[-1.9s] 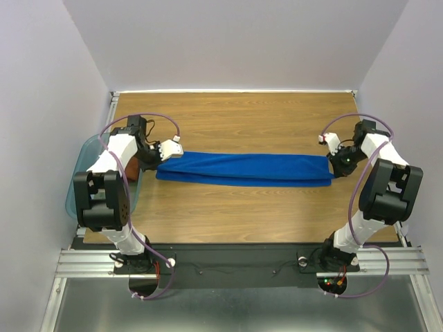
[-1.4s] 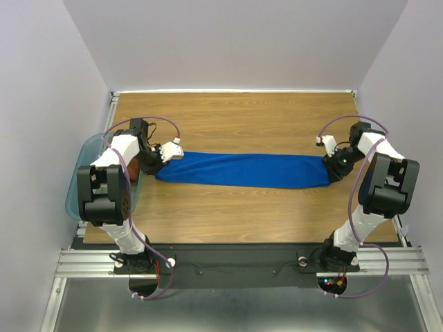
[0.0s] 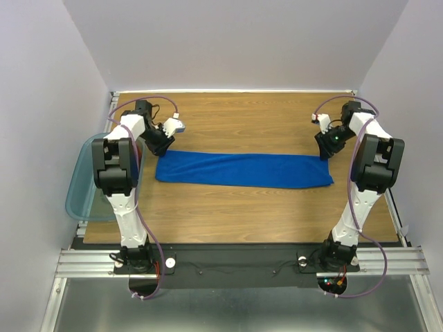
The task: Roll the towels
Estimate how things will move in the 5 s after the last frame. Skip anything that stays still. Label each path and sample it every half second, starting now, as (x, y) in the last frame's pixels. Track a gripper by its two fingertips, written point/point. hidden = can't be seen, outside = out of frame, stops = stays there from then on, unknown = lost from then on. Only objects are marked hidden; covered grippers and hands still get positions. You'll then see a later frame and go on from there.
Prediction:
blue towel: (244, 169) (244, 168) (245, 166) (246, 160) (246, 160) (245, 160) (246, 154) (247, 154) (251, 156) stops
robot's left gripper: (162, 150)/(165, 155) (164, 153)/(164, 153) (162, 148)/(162, 148) (166, 133)/(169, 137) (166, 143)/(170, 147) (163, 156)/(167, 159) (172, 130)/(177, 134) (172, 124)/(179, 129) (178, 124)/(186, 130) (208, 134)/(214, 143) (202, 134)/(209, 143)
robot's right gripper: (321, 159)/(326, 155) (326, 159)/(326, 159) (331, 161)/(331, 161) (329, 151)/(336, 147) (325, 169)/(327, 167) (323, 178)/(327, 173) (314, 186)/(317, 180) (305, 190)/(309, 185) (316, 190)/(321, 188) (318, 195)/(325, 197) (314, 196)/(316, 197)

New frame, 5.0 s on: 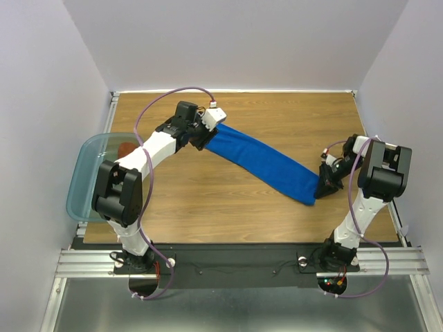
blue towel: (253, 158) (254, 159) (256, 159) (253, 162) (243, 169) (234, 171) (230, 172) (230, 172) (230, 171) (236, 166) (239, 165)
robot's left gripper: (202, 134)/(209, 142) (202, 134)/(209, 143) (198, 132)/(207, 137) (201, 129)/(208, 132) (215, 120)/(221, 123) (212, 117)/(220, 121) (196, 100)/(206, 106) (188, 119)/(199, 124) (185, 127)/(195, 131) (182, 128)/(193, 132) (197, 159)/(202, 173)
robot's right gripper: (314, 197)/(315, 197) (319, 197)/(321, 198) (329, 172)/(331, 172) (308, 183)/(309, 183) (273, 212)/(273, 212) (252, 226)/(253, 225) (243, 138)/(243, 138) (232, 114)/(232, 114) (227, 117)/(227, 117) (249, 113)/(249, 113) (245, 121)/(250, 122)

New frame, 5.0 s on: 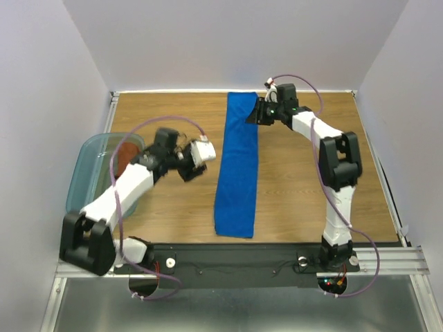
blue towel: (239, 165) (239, 165) (239, 165) (239, 165) (239, 164) (239, 158) (239, 150) stops
robot's left gripper: (197, 159)/(202, 174) (222, 217)/(214, 231) (230, 227)/(222, 237) (233, 231)/(232, 233) (231, 236)/(231, 236) (240, 199)/(240, 199) (240, 172)/(240, 172) (240, 170)/(240, 170) (235, 149)/(235, 155) (224, 158)/(224, 168) (230, 193)/(226, 205)
robot's right gripper: (245, 121)/(250, 122) (243, 169)/(248, 170) (243, 170)/(249, 170) (244, 170)/(250, 170) (244, 171)/(252, 170) (256, 148)/(268, 147) (260, 146)/(272, 146) (260, 148)/(272, 148) (262, 150)/(274, 150) (253, 159)/(257, 158) (237, 180)/(241, 179)

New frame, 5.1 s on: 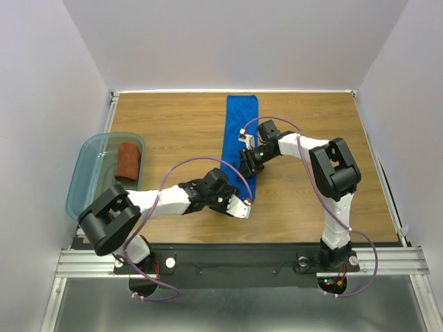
blue towel: (239, 149) (239, 150) (240, 158) (240, 157) (239, 155) stops
robot's left gripper: (231, 191)/(228, 203) (231, 199)/(231, 199) (234, 211)/(234, 211) (238, 191)/(238, 191) (237, 186)/(237, 186) (237, 176)/(237, 180) (238, 167)/(238, 173) (219, 154)/(221, 170) (226, 191)/(222, 207) (233, 188)/(229, 201) (234, 192)/(234, 192)
robot's right gripper: (237, 180)/(241, 179) (237, 182)/(241, 181) (238, 172)/(243, 170) (237, 173)/(242, 172) (237, 172)/(243, 171) (253, 153)/(260, 152) (257, 154)/(262, 153) (238, 176)/(241, 174) (232, 185)/(236, 184) stops

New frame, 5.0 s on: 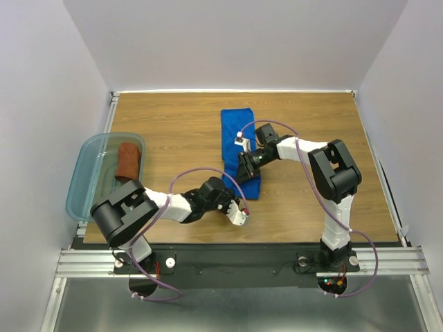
blue towel: (239, 154) (244, 160) (244, 167) (244, 167) (243, 167) (242, 168) (241, 169) stops
robot's left gripper: (234, 192)/(234, 192) (240, 204)/(240, 204) (240, 213)/(240, 213) (240, 211)/(240, 211) (239, 210)/(239, 210) (238, 210)/(238, 210) (224, 198)/(224, 201) (196, 165)/(200, 180) (221, 200)/(217, 218) (234, 201)/(229, 215) (237, 201)/(234, 207)
robot's right gripper: (234, 184)/(235, 183) (238, 185)/(240, 184) (266, 155)/(275, 152) (272, 187)/(279, 173) (250, 219)/(253, 200) (248, 210)/(249, 209) (247, 212)/(247, 211) (244, 213)/(244, 212) stops

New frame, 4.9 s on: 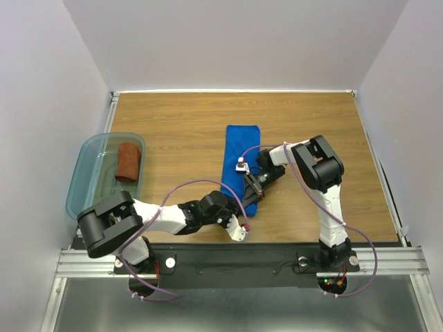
blue towel: (240, 171) (243, 172) (244, 173) (243, 173) (239, 174) (236, 176) (235, 176) (233, 178) (231, 182) stops
robot's left gripper: (237, 200)/(233, 209) (239, 208)/(238, 211) (244, 212)/(243, 216) (243, 209)/(243, 211) (238, 211)/(238, 211) (234, 212)/(234, 212) (231, 210)/(232, 211) (215, 189)/(216, 191) (184, 147)/(189, 159) (195, 196)/(193, 218) (224, 211)/(215, 233)
robot's right gripper: (242, 210)/(242, 210) (245, 199)/(247, 200) (267, 158)/(276, 157) (287, 169)/(300, 155) (257, 200)/(262, 180) (242, 216)/(243, 195) (241, 211)/(241, 211) (235, 212)/(235, 210) (237, 221)/(237, 219) (233, 221)/(233, 220) (233, 219)/(233, 218)

